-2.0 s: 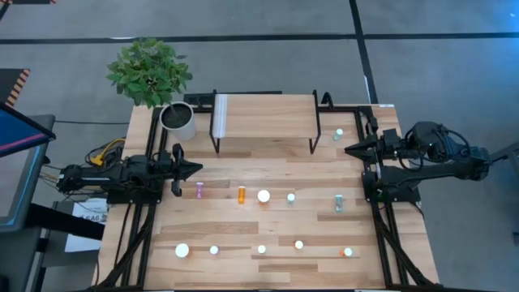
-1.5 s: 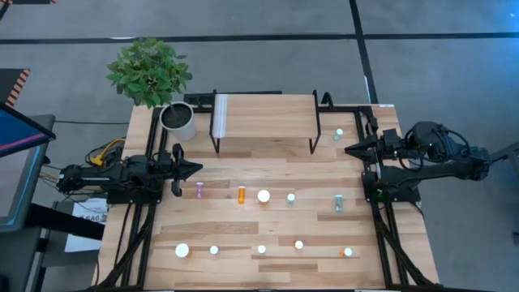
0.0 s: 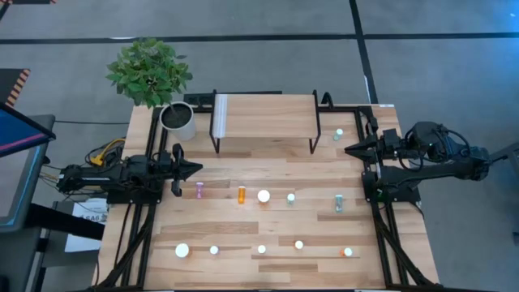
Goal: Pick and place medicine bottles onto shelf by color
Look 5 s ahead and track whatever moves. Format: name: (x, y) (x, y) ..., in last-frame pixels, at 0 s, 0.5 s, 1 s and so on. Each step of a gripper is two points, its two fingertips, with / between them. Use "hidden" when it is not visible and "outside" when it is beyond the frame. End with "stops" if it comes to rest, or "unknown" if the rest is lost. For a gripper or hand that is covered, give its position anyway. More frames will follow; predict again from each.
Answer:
robot's left gripper: (203, 167)/(203, 167) (203, 167)/(203, 167) (203, 167)/(203, 167) (203, 167)/(203, 167) (203, 167)/(203, 167) (203, 167)/(203, 167) (203, 168)/(203, 168) (197, 165)/(197, 165) (200, 166)/(200, 166) (213, 169)/(213, 169) (220, 170)/(220, 170)

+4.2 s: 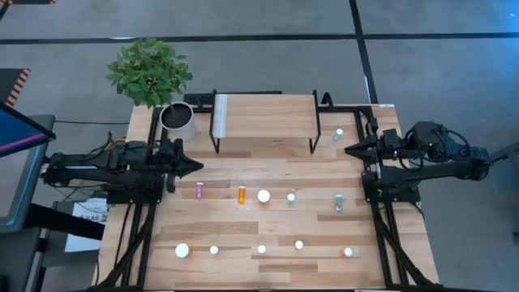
robot's left gripper: (205, 167)/(205, 167) (216, 169)/(216, 169) (223, 172)/(223, 172) (229, 182)/(229, 182) (236, 195)/(236, 195) (237, 191)/(237, 191) (256, 207)/(256, 207) (260, 196)/(261, 207) (259, 201)/(259, 214) (264, 184)/(264, 198) (265, 180)/(267, 197)

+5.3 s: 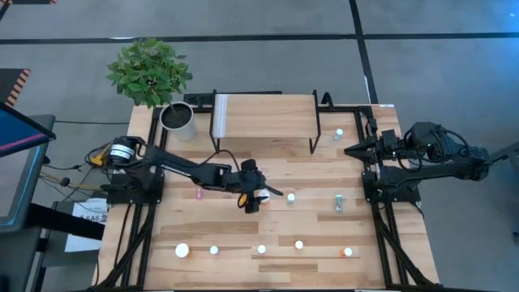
large orange medicine bottle with white cap: (264, 197) (264, 198) (264, 200) (265, 200) (267, 198) hidden (248, 95) (243, 94) (233, 94) (231, 95) (234, 99)
robot's left gripper: (266, 180)/(268, 196) (264, 188)/(265, 204) (264, 190)/(264, 206) (264, 192)/(264, 207) (267, 192)/(267, 202) (266, 167)/(268, 178) (250, 99)/(257, 107) (240, 93)/(248, 100) (225, 91)/(233, 95) (224, 92)/(233, 95) (228, 96)/(236, 100)

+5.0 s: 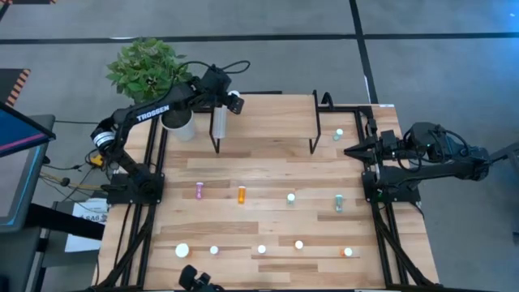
robot's left gripper: (228, 96)/(236, 100) (228, 97)/(236, 101) (227, 96)/(235, 101) (225, 96)/(233, 100) (224, 95)/(235, 101) (222, 91)/(234, 98) (226, 119)/(234, 133) (198, 183)/(198, 201) (187, 215)/(189, 235) (197, 226)/(196, 246) (205, 219)/(200, 239)

